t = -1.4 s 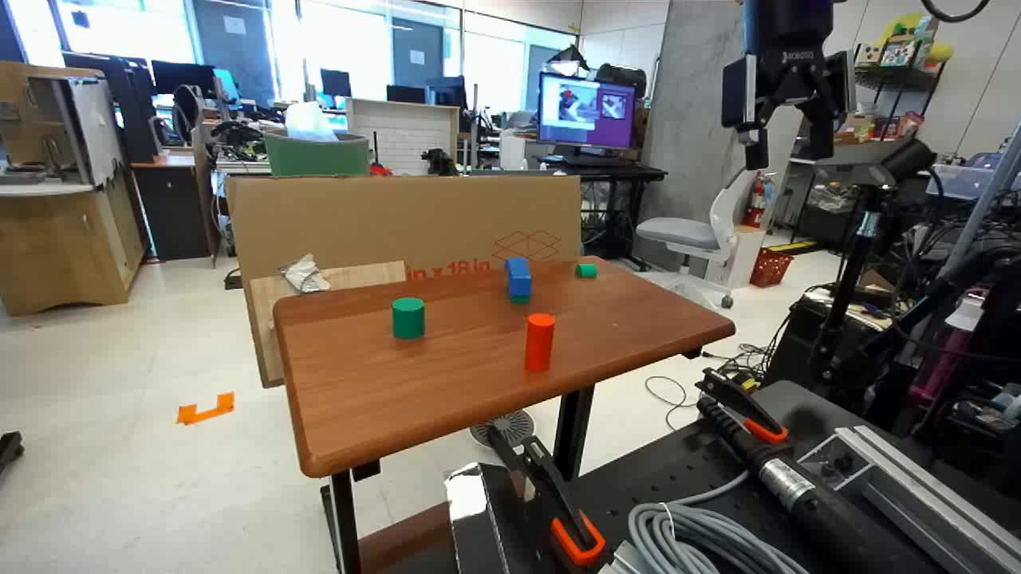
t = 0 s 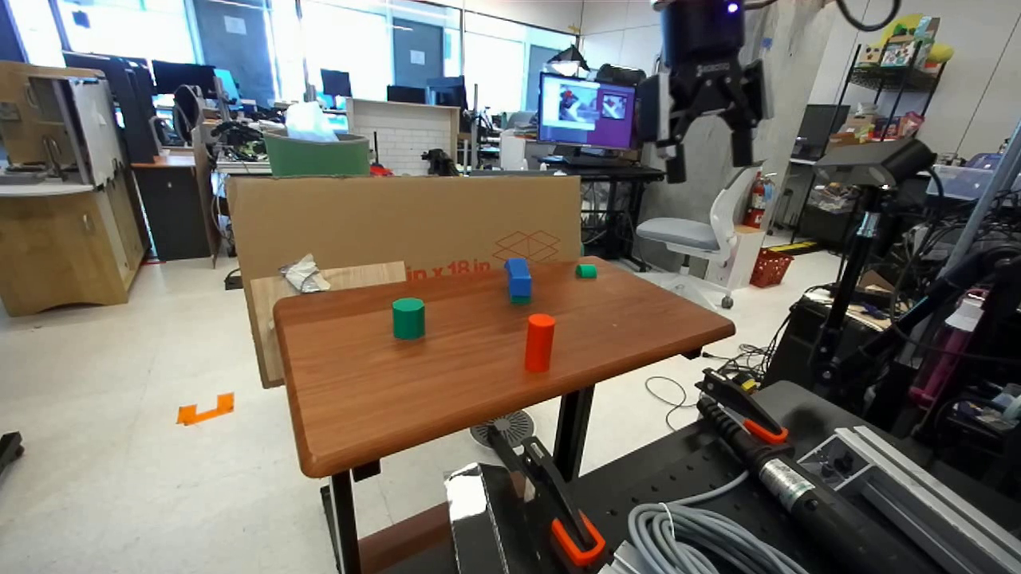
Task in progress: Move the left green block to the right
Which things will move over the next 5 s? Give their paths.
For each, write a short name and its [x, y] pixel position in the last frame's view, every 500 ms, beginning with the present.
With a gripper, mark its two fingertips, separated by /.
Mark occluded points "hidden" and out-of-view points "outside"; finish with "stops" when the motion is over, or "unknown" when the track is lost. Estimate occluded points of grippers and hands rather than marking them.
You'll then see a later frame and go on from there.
green cylinder block: [408, 317] [408, 317] [408, 317] [408, 317] [408, 317] [413, 316] [418, 314] [453, 315] [497, 313] [521, 318] [525, 319]
gripper: [743, 165]/[682, 181] [598, 202]/[535, 224] [506, 238]/[445, 261] [460, 268]/[402, 295] [446, 289]/[397, 319] [443, 297]/[411, 321] [435, 301]/[417, 316] [470, 305]/[453, 320] [516, 301]/[500, 314] [539, 305]/[524, 319] [545, 272]/[517, 303]

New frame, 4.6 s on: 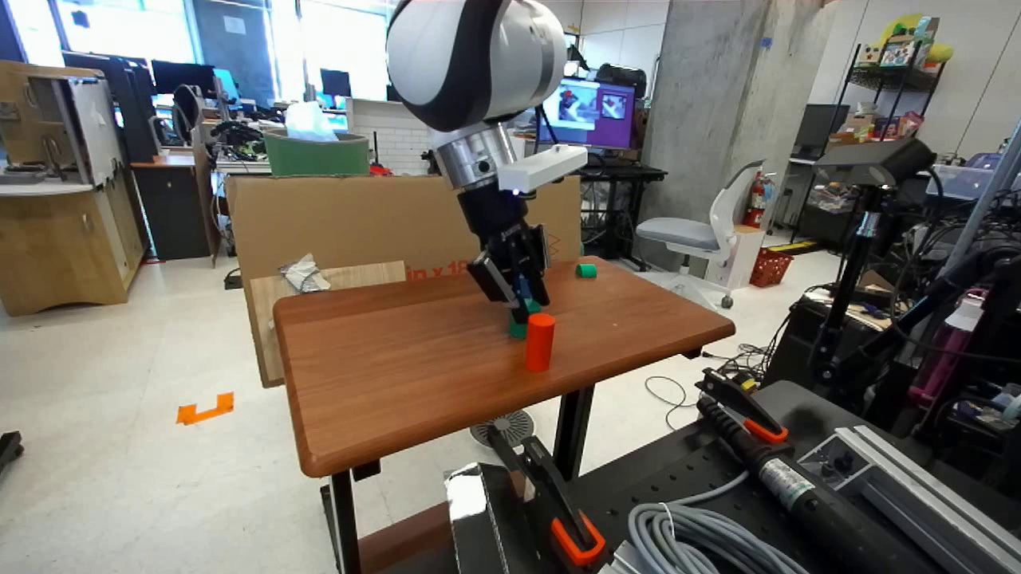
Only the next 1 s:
gripper: [543, 304]/[526, 321] [542, 257]/[511, 288] [551, 190]/[507, 207]

